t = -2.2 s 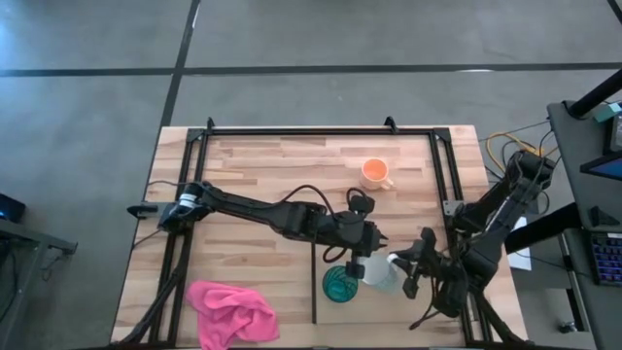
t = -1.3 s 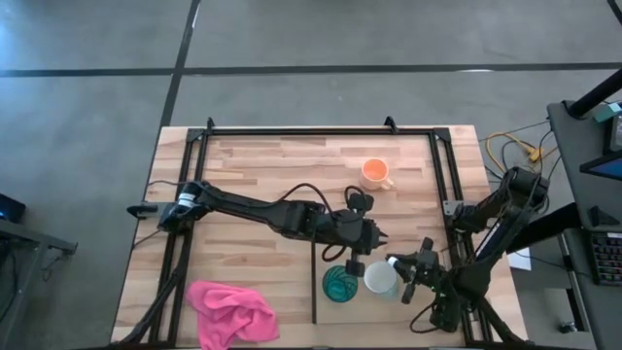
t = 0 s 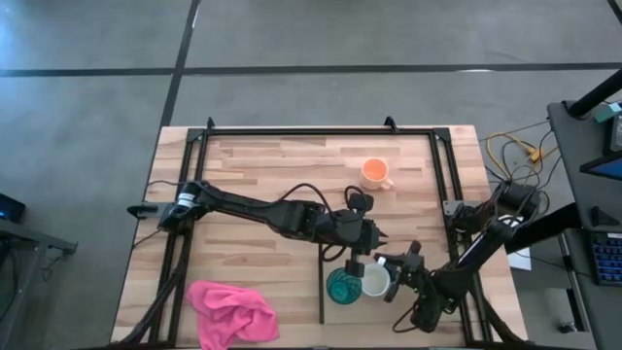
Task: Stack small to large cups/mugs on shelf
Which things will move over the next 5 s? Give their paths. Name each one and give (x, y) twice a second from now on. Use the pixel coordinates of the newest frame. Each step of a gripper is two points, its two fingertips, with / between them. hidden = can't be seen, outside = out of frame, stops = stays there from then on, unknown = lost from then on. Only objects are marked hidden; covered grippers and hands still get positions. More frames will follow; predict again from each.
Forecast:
robot's left gripper: (387, 235)/(387, 239) (387, 235)/(387, 239) (387, 235)/(386, 239) (387, 235)/(386, 239) (387, 235)/(386, 239) (387, 235)/(386, 239) (387, 235)/(387, 239) (387, 235)/(387, 239) (387, 235)/(387, 239) (384, 225)/(384, 229) (377, 195)/(377, 197)
robot's right gripper: (374, 255)/(375, 254) (372, 257)/(373, 256) (373, 257)/(374, 256) (374, 259)/(374, 257) (372, 263)/(376, 257) (374, 269)/(377, 263) (379, 268)/(382, 262) (382, 273)/(384, 267) (391, 286)/(393, 280) (409, 285)/(410, 282) (426, 221)/(427, 218)

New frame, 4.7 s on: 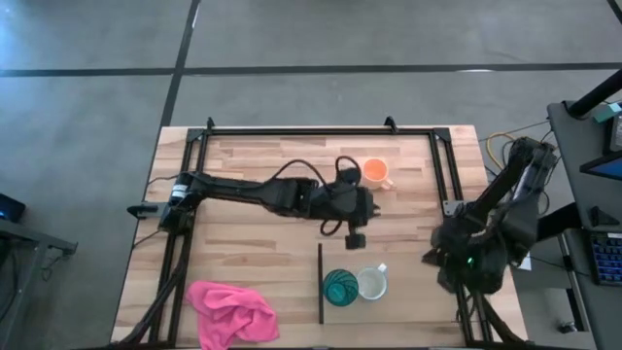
robot's left gripper: (380, 208)/(380, 212) (370, 189)/(370, 189) (367, 172)/(367, 173) (360, 151)/(361, 155) (353, 137)/(356, 145) (336, 121)/(340, 129) (302, 132)/(306, 139) (295, 128)/(299, 135) stops
robot's right gripper: (422, 262)/(422, 259) (424, 204)/(425, 201) (416, 177)/(420, 170) (390, 178)/(394, 168) (380, 179)/(383, 171) (369, 179)/(374, 173) (368, 172)/(373, 167) (368, 170)/(374, 166) (360, 173)/(366, 169) (361, 175)/(367, 171) (364, 175)/(365, 174)

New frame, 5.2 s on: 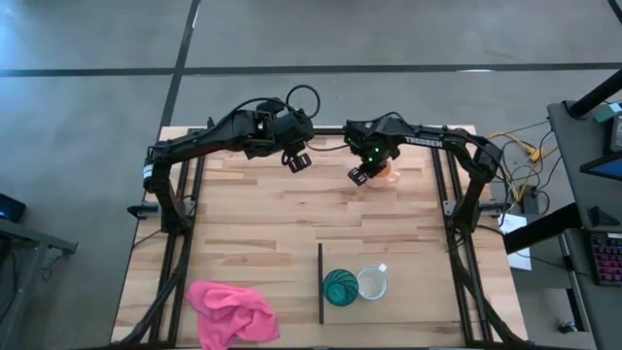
orange mug: (382, 172) (396, 174) hidden hidden (416, 254) (416, 261) (417, 272) (418, 281) (421, 283) (424, 285) (425, 286)
robot's right gripper: (369, 177)/(369, 177) (385, 186)/(385, 186) (405, 204)/(406, 204) (417, 232)/(417, 232) (420, 258)/(420, 258) (429, 284)/(429, 284) (427, 295)/(427, 295) (425, 295)/(424, 293) (430, 300)/(429, 295) (438, 305)/(437, 299) (436, 309)/(435, 302)

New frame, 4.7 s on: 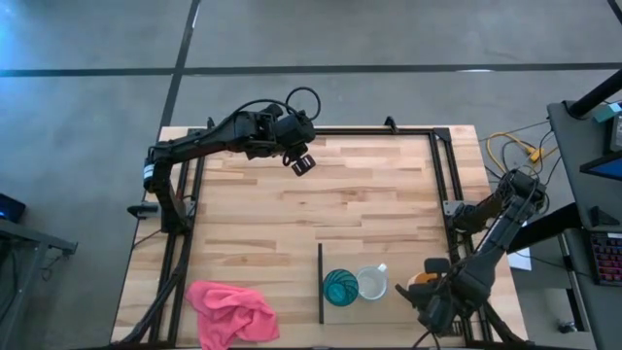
robot's right gripper: (437, 306)/(436, 299) (430, 304)/(429, 299) (395, 285)/(395, 285) (373, 280)/(373, 280) (372, 277)/(372, 277) (380, 276)/(380, 276) (374, 286)/(374, 286) (379, 293)/(379, 293) (377, 289)/(377, 289) stops

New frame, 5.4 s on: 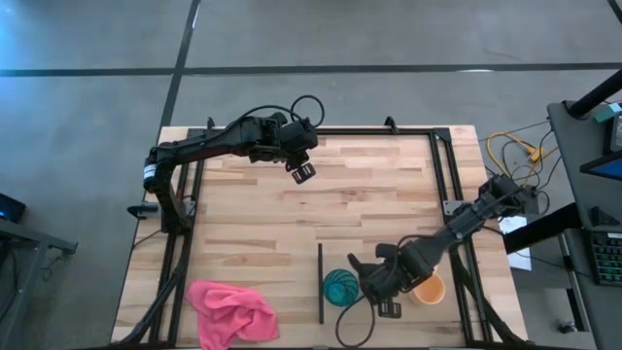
robot's left gripper: (300, 144)/(304, 151) (300, 144)/(304, 151) (298, 144)/(302, 151) (276, 155)/(279, 163) (253, 154)/(254, 163) (255, 180)/(253, 189) (263, 190)/(261, 198) (254, 189)/(251, 198) (248, 196)/(246, 204) (237, 201)/(235, 209) (241, 206)/(239, 214)
robot's right gripper: (379, 288)/(379, 288) (378, 289)/(378, 289) (376, 285)/(376, 285) (383, 257)/(383, 257) (394, 206)/(394, 206) (403, 193)/(403, 193) (401, 185)/(401, 185) (392, 177)/(392, 177) (392, 180)/(392, 180) (391, 187)/(391, 187) (395, 188)/(395, 188)

